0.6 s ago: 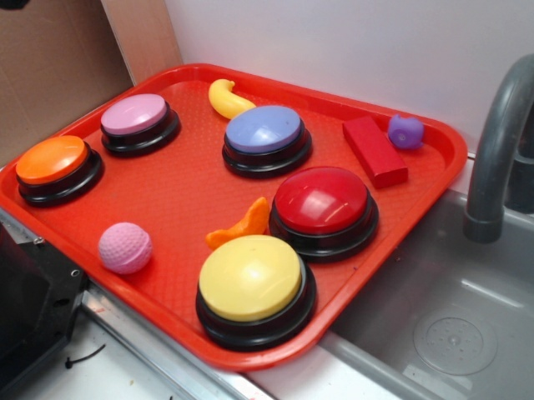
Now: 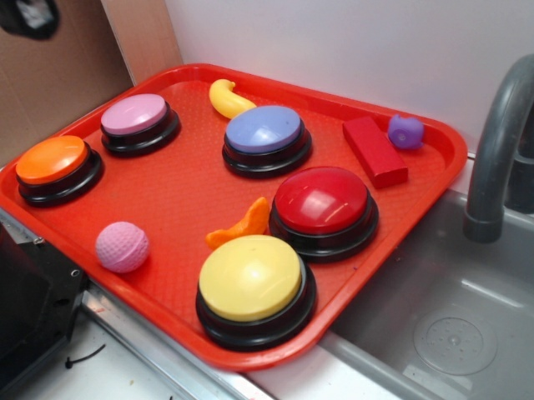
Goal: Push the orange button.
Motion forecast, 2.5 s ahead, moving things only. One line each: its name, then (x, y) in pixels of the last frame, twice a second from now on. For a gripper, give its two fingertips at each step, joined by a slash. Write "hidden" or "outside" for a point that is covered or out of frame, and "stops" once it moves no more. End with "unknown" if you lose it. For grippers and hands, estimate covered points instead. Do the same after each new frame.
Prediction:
robot's right gripper: outside/(32, 26) (32, 98)/(90, 103) (40, 139)/(95, 144) (46, 143)/(99, 151) (34, 134)/(90, 140) (23, 115)/(80, 122)

